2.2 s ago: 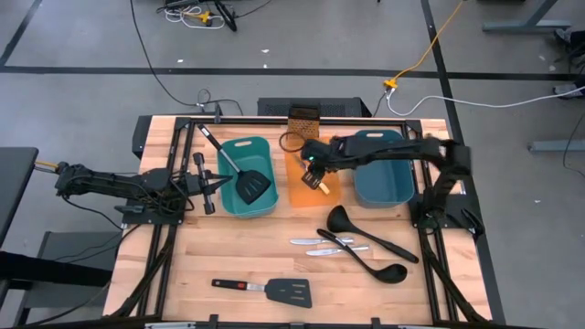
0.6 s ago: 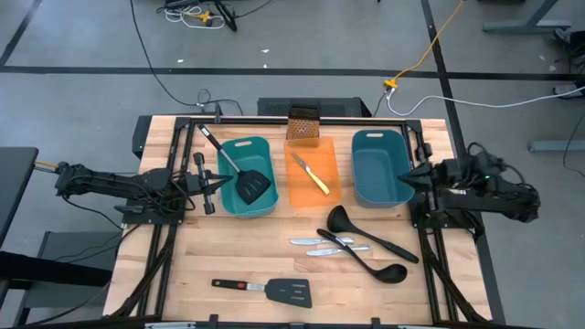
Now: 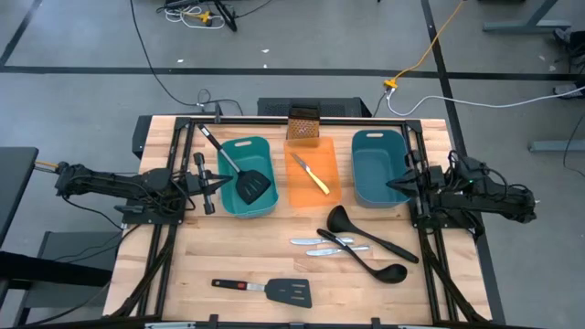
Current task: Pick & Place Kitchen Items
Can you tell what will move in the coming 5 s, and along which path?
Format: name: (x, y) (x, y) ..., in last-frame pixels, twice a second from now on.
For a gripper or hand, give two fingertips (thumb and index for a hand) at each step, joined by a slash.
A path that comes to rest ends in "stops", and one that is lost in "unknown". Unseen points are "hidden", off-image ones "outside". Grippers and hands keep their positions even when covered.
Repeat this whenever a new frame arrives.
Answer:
robot's left gripper: (233, 177)/(233, 178) (233, 177)/(233, 178) (233, 177)/(233, 178) (247, 182)/(248, 183) (254, 181)/(254, 182) (250, 183)/(250, 184) stops
robot's right gripper: (387, 185)/(387, 184) (385, 182)/(385, 182) (385, 183)/(385, 182) (384, 183)/(384, 182) (384, 183)/(384, 183) (372, 179)/(372, 179) (350, 228)/(350, 219) (346, 251)/(348, 242) (345, 254)/(349, 244) (343, 254)/(346, 247) (344, 254)/(345, 251)

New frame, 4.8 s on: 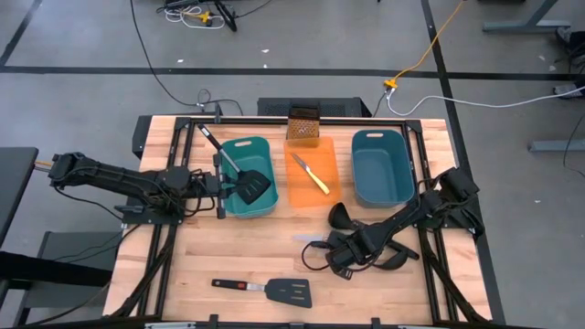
black serving spoon: (362, 256) (357, 257) (351, 258) (345, 240) (343, 236) (337, 224) (348, 174) (357, 160) (367, 145) (372, 148) (375, 146)
passer-by's hand: outside outside outside outside (111, 1)/(106, 4) (166, 18)/(162, 23) (266, 17)/(261, 25) (349, 47)/(344, 54) (431, 76)/(426, 84) (525, 98)/(513, 101) outside
robot's right gripper: (343, 253)/(344, 250) (343, 254)/(344, 252) (334, 260)/(335, 257) (326, 240)/(326, 237) (327, 236)/(327, 233) (322, 232)/(322, 229) (337, 171)/(337, 168) (352, 123)/(353, 121) (353, 128)/(355, 127) (361, 132)/(363, 132) (364, 134)/(366, 133)

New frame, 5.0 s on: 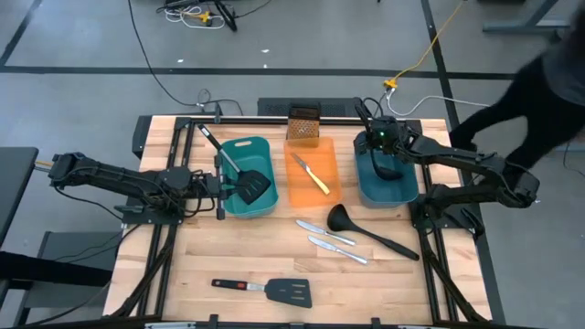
black serving spoon: (375, 146) (377, 154) (374, 154) (374, 159) stops
robot's right gripper: (364, 134)/(366, 133) (364, 139)/(366, 138) (359, 140)/(363, 139) (358, 145)/(362, 144) (356, 148)/(366, 145) (362, 147)/(375, 143) (359, 150)/(372, 145) (367, 147)/(368, 135) (408, 147)/(408, 146) (407, 160)/(407, 160) (385, 173)/(385, 173)

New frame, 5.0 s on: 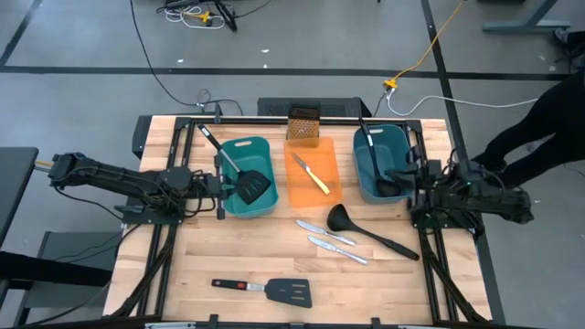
black slotted spatula with red dot: (268, 290) (268, 290) (268, 290) (268, 290) (268, 290) (268, 290) (268, 290) (267, 290) (253, 266) (238, 243) (224, 219)
robot's left gripper: (250, 184)/(250, 186) (250, 190)/(250, 191) (254, 215)/(254, 216) (248, 247)/(248, 251) (244, 277)/(240, 292) (245, 275)/(241, 294) (243, 276)/(239, 294) (241, 279)/(239, 288) (238, 279)/(235, 287) (246, 254)/(242, 262) (238, 220)/(234, 228)
robot's right gripper: (385, 173)/(385, 173) (375, 185)/(375, 184) stops

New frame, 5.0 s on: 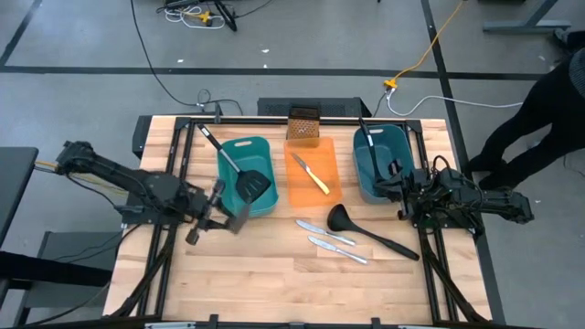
black slotted spatula with red dot: (224, 219) (216, 213) (208, 206) (192, 181) (207, 125) (233, 111) (231, 123) (233, 146) (236, 166) (237, 172) (239, 177)
robot's left gripper: (238, 220)/(234, 228) (230, 210)/(227, 219) (229, 210)/(227, 219) (220, 194)/(218, 203) (197, 117)/(204, 124) (207, 101)/(209, 108) (203, 100)/(203, 106) (214, 129)/(210, 133) (221, 143)/(216, 146) (223, 148)/(219, 151) (226, 151)/(220, 155)

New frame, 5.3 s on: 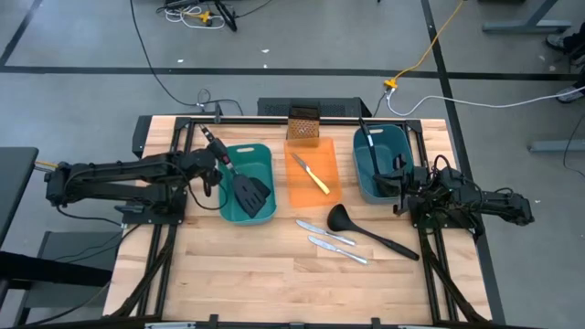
robot's left gripper: (223, 147)/(217, 151) (213, 129)/(213, 137) (236, 168)/(236, 168) (218, 175)/(218, 175) (223, 180)/(223, 180) (221, 178)/(221, 179) (223, 175)/(224, 176) stops
robot's right gripper: (374, 178)/(374, 177) (374, 178)/(374, 177) (374, 174)/(374, 173) (374, 177)/(374, 176) (375, 179)/(375, 179) (375, 180)/(375, 180) (358, 198)/(358, 198) (345, 235)/(345, 230) (338, 257)/(339, 248) stops

